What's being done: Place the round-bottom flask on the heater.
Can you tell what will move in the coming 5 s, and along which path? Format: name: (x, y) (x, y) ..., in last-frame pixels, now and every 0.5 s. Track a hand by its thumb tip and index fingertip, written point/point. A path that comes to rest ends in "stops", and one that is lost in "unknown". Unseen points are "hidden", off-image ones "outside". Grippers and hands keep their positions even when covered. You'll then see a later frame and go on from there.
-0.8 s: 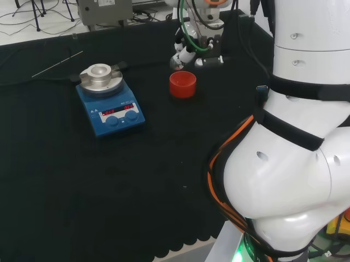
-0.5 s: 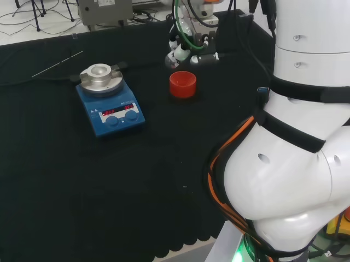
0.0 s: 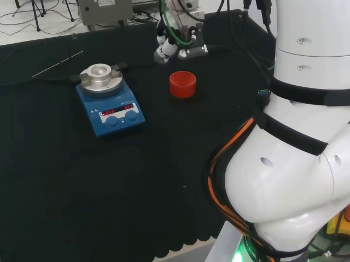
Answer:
round-bottom glass flask: (164, 53) (147, 50) (127, 52) (114, 54) (104, 55) (103, 58) (101, 60) (99, 63) stops
robot hand: (166, 52)/(162, 44) (149, 48)/(144, 41) (128, 50)/(124, 42) (115, 51)/(110, 44) (107, 53)/(101, 46) (105, 55)/(99, 48) (103, 57)/(98, 51) (101, 60)/(96, 53) stops

